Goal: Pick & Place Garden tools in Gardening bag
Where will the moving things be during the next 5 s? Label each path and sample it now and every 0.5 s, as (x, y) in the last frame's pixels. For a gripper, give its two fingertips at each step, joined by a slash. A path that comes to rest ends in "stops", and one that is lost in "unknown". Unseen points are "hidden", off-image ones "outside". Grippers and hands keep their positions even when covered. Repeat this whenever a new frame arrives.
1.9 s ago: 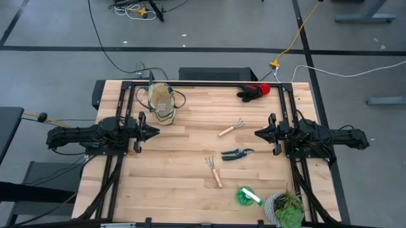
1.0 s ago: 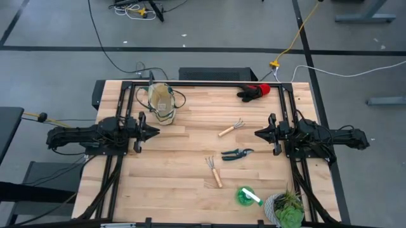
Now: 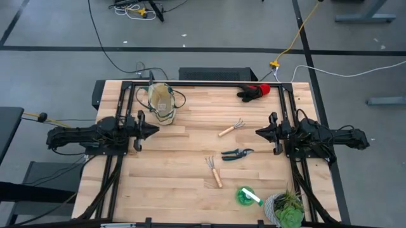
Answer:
robot's left gripper: (160, 129)/(160, 130) (149, 123)/(149, 123) (150, 117)/(150, 117) (150, 112)/(150, 112) (151, 109)/(151, 109) (154, 111)/(154, 111) stops
robot's right gripper: (256, 132)/(256, 131) (264, 124)/(264, 124) (273, 115)/(273, 115) (273, 110)/(273, 110) (270, 111)/(270, 111) (270, 111)/(270, 111) (269, 115)/(269, 115) (268, 121)/(268, 121) (264, 123)/(264, 123) (262, 130)/(262, 130) (258, 138)/(258, 138)

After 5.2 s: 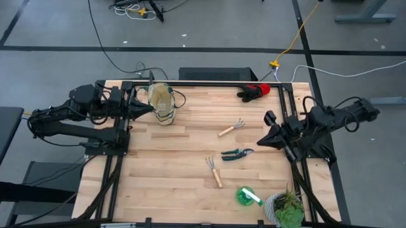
robot's right gripper: (257, 145)/(257, 145) (255, 163)/(255, 163) (254, 176)/(254, 176) (253, 179)/(253, 179) (255, 179)/(255, 179) (253, 188)/(253, 188) (255, 192)/(255, 192) (257, 190)/(257, 190) (258, 191)/(257, 185) (262, 198)/(257, 186) (264, 208)/(260, 197)

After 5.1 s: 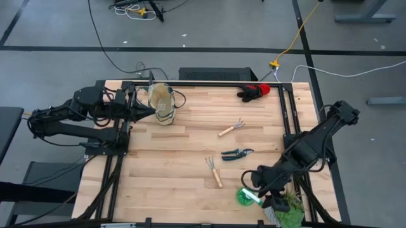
robot's right gripper: (263, 208)/(260, 198) (262, 205)/(260, 198) (256, 205)/(255, 198) (254, 201)/(254, 191) (255, 200)/(257, 189) (256, 200)/(258, 189) (255, 202)/(257, 191) (257, 202)/(260, 192) (258, 200)/(259, 194) stops

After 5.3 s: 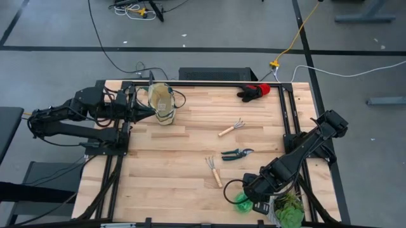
green spray bottle: (246, 201) (242, 197) (238, 182) (232, 168) (226, 156) (219, 145) (214, 135) (212, 132) (209, 129) stops
robot's left gripper: (156, 113)/(156, 113) (156, 113)/(156, 113) (156, 113)/(156, 113) (156, 113)/(156, 113) (156, 113)/(156, 113) (161, 115)/(161, 115) (162, 114)/(162, 114) (170, 113)/(170, 114) (185, 112)/(185, 116) (198, 114)/(197, 121) (207, 115)/(207, 126)
robot's right gripper: (259, 199)/(259, 196) (255, 192)/(256, 190) (252, 178)/(252, 176) (245, 164)/(246, 162) (240, 152)/(241, 150) (238, 147)/(238, 145) (230, 132)/(231, 129) (228, 128)/(229, 126) stops

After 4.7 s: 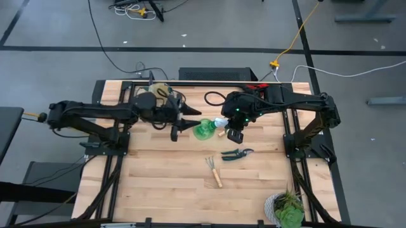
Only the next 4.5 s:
robot's left gripper: (202, 114)/(201, 123) (207, 115)/(207, 127) (211, 115)/(211, 127) (216, 115)/(216, 127) (218, 118)/(218, 130) (218, 119)/(219, 130) (219, 115)/(220, 126) (220, 119)/(221, 130) stops

